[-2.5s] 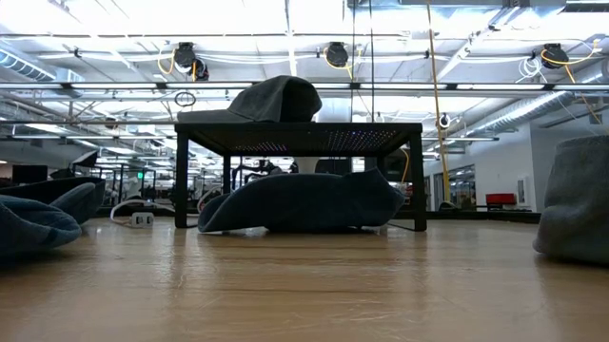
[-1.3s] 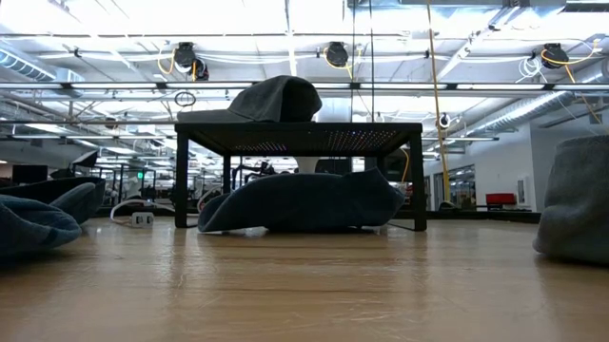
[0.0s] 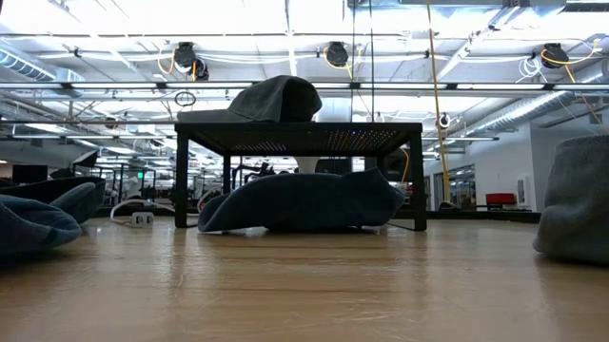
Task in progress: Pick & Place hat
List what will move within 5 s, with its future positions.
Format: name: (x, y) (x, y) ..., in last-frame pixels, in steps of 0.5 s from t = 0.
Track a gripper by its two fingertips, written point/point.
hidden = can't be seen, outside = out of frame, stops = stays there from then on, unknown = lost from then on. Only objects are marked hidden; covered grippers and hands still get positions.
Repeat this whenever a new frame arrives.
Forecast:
gray baseball cap: hidden hidden hidden hidden hidden hidden (358, 17) (352, 23) (345, 30) (344, 33) (351, 40)
robot's right gripper: outside outside outside outside outside outside outside (363, 5)/(363, 6) (355, 16)/(356, 16) (356, 17)/(356, 17) (365, 35)/(366, 35)

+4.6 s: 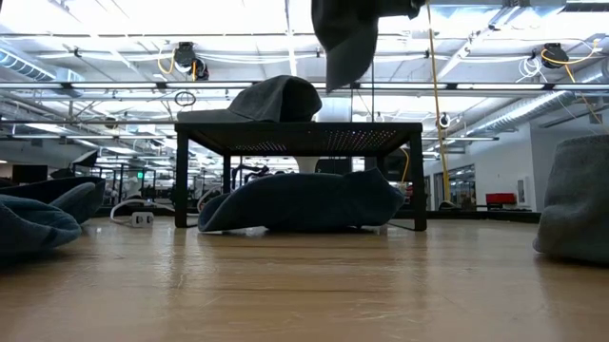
gray baseball cap: (344, 34) (352, 42) (345, 48) (349, 41) (352, 35) (348, 29) (314, 20) (277, 18) (253, 31) (240, 51) (250, 81)
robot's left gripper: outside outside outside (303, 6)/outside (316, 1)/outside outside outside outside outside (233, 19)/(233, 19) (268, 55)/(269, 55)
robot's right gripper: (358, 21)/(358, 21) (365, 34)/(365, 34) (358, 42)/(358, 43) (360, 41)/(360, 41) (359, 39)/(359, 39) (365, 19)/(365, 19) outside outside outside outside outside

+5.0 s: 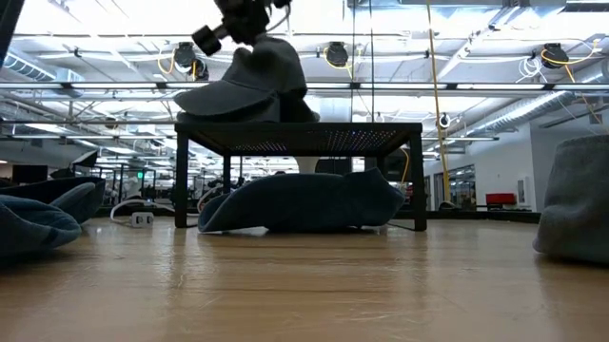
robot's left gripper: (268, 55)/(269, 55) (278, 83)/(281, 81) (269, 47)/(282, 34) (214, 17)/outside (173, 63)/(174, 53) (161, 110)/(159, 108) (163, 115)/(165, 114) (171, 108)/(175, 108) (176, 82)/(188, 75) (191, 96)/(202, 90) (219, 58)/(225, 46)
robot's right gripper: outside outside outside outside outside outside outside outside outside outside outside/(411, 9)

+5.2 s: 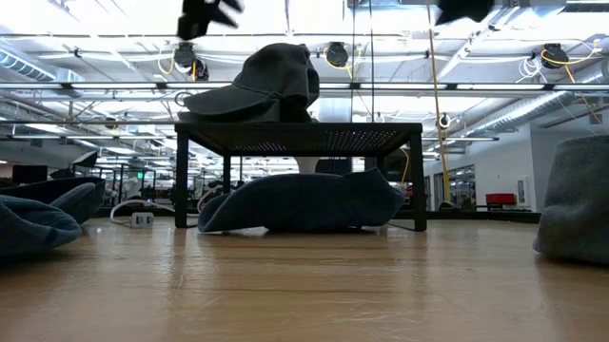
robot's left gripper: (238, 26)/(241, 12) outside outside outside outside outside outside outside outside outside outside
robot's right gripper: (435, 16)/(433, 35) (545, 26)/(556, 55) outside outside outside outside outside outside outside outside outside

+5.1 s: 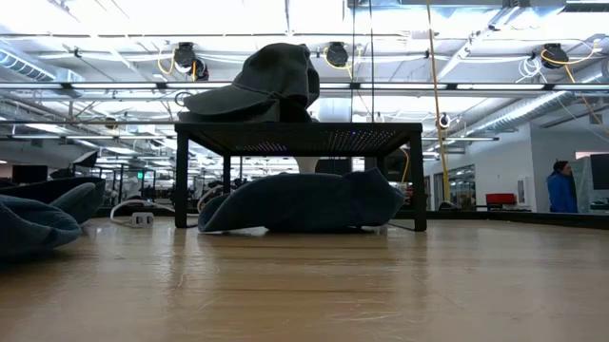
gray baseball cap: hidden hidden hidden hidden hidden hidden (216, 1) (311, 1) (286, 11) (247, 27) (242, 48)
robot's right gripper: outside outside outside outside outside outside outside outside outside outside (245, 5)/(246, 7)

